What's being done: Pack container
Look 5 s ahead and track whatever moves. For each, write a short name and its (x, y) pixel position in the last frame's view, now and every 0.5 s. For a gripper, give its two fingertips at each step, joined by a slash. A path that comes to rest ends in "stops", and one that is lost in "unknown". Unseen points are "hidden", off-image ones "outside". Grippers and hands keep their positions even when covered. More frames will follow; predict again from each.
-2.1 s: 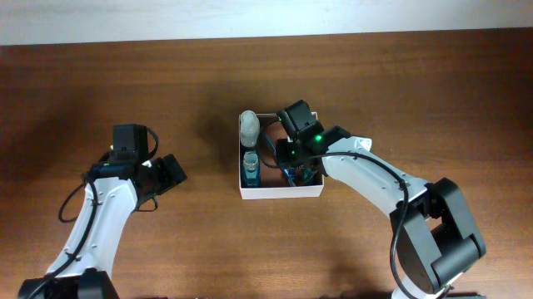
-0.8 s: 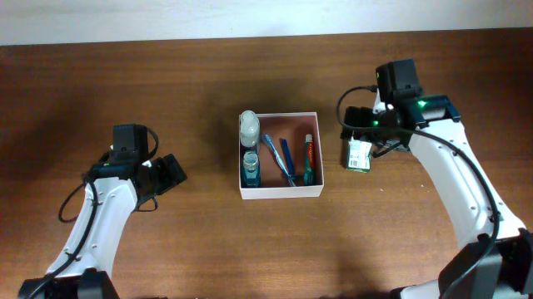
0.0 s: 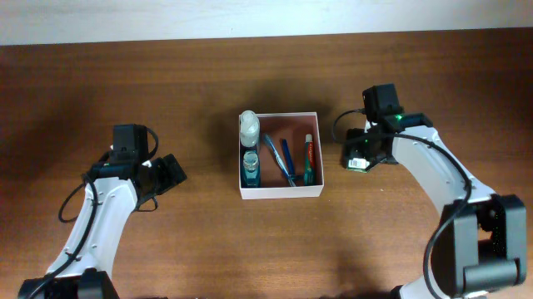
green and white soap packet: (359, 154) (359, 154) (360, 155) (360, 155) (363, 155) (363, 145) (334, 143) (292, 148) stops
robot's right gripper: (350, 150)/(378, 153) (346, 158)/(374, 160) (350, 159)/(368, 161) (347, 155)/(370, 157) (354, 155)/(364, 155) (359, 154)/(370, 154) (318, 132)/(327, 132) (282, 143)/(291, 143) (280, 154)/(289, 153) (285, 150)/(293, 150) (285, 151)/(294, 150)

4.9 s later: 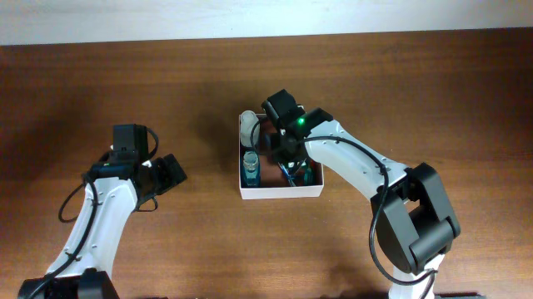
robot's right gripper: (285, 151)/(294, 151) (285, 150)/(293, 150) (285, 150)/(292, 149) (283, 153)/(296, 152) (291, 124)/(308, 123) (342, 111)/(384, 118) (344, 111)/(386, 119) (344, 111)/(386, 119) (353, 102)/(397, 112) (404, 121)/(457, 134) (434, 199)/(482, 213)

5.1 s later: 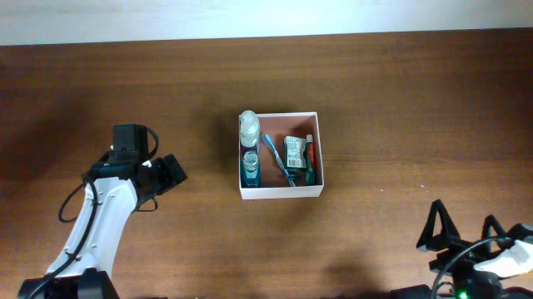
robot's left gripper: (143, 196)/(178, 175) (143, 196)/(178, 175) (143, 196)/(178, 175) (143, 196)/(178, 175) (143, 196)/(178, 175) (143, 196)/(178, 175) (143, 196)/(178, 175) (134, 191)/(170, 168) (121, 211)/(160, 190) (124, 231)/(162, 212) (132, 227)/(168, 209)
robot's right gripper: (433, 200)/(480, 215) (410, 174)/(450, 185) (382, 174)/(426, 175) (370, 183)/(413, 179) stops

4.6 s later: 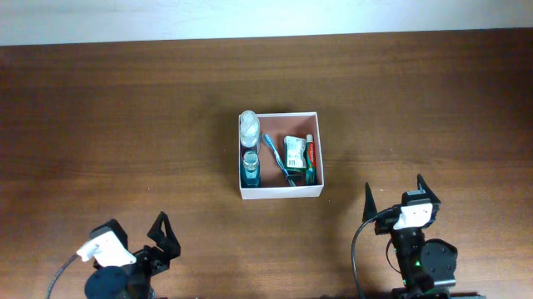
robot's left gripper: (126, 232)/(164, 214) (129, 216)/(165, 200) (116, 189)/(159, 180) (123, 192)/(168, 185) (132, 191)/(177, 189) stops

